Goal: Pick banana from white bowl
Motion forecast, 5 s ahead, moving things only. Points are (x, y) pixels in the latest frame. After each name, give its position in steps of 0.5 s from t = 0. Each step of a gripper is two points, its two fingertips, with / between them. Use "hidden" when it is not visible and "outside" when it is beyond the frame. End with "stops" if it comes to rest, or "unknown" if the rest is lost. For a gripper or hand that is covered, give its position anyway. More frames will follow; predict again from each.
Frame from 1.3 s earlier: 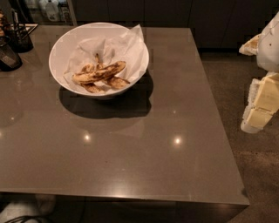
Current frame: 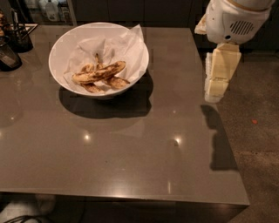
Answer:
robot gripper: (211, 100)/(196, 31) (198, 89)/(180, 20) (185, 77)/(164, 10) (169, 69)/(144, 4) (156, 60)/(132, 1) (141, 53)/(123, 0) (132, 48)/(118, 0) (127, 57)/(107, 8) (122, 65)/(102, 20) (119, 70)/(102, 31) (116, 75)/(102, 41)

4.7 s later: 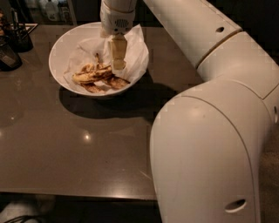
brown-spotted banana: (100, 74) (100, 74) (100, 74) (100, 74) (100, 74) (100, 74) (100, 74) (101, 72) (103, 73) (104, 66) (103, 62)
robot gripper: (118, 72)/(102, 35) (115, 76)/(102, 43) (111, 78)/(101, 51) (108, 80)/(100, 57) (106, 82)/(99, 59) (103, 84)/(98, 62) (104, 82)/(100, 64) (105, 78)/(102, 67) (107, 78)/(104, 67) (109, 72)/(106, 61) (108, 69)/(105, 58)

